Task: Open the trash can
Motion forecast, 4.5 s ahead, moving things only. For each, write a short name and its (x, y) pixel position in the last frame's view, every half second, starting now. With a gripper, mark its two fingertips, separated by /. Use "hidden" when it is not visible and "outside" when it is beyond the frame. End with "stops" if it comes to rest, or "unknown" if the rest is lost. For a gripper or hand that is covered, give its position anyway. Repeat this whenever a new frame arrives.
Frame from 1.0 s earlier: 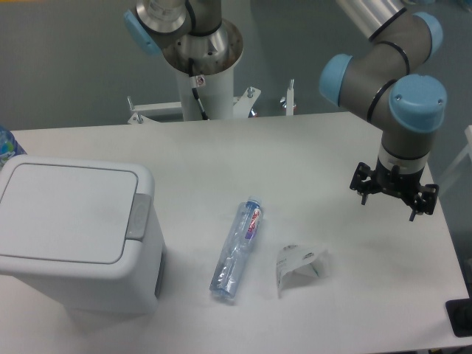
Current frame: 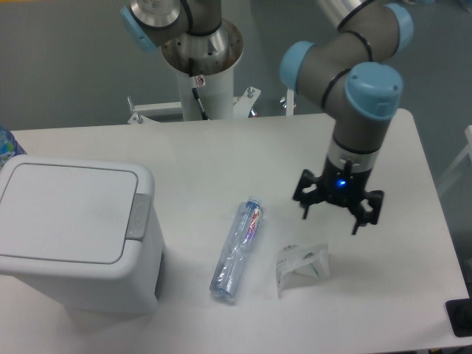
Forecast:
white trash can lid: (65, 212) (65, 212) (65, 212) (65, 212) (65, 212) (65, 212) (34, 198) (9, 183) (7, 193) (7, 193)
gripper: (354, 230)/(308, 215) (295, 250)/(245, 235) (229, 233)/(175, 206) (185, 241)/(134, 212) (188, 247)/(139, 219) (189, 248)/(139, 220) (191, 251)/(141, 222) (199, 256)/(150, 230) (202, 254)/(150, 228) (282, 261)/(225, 246)

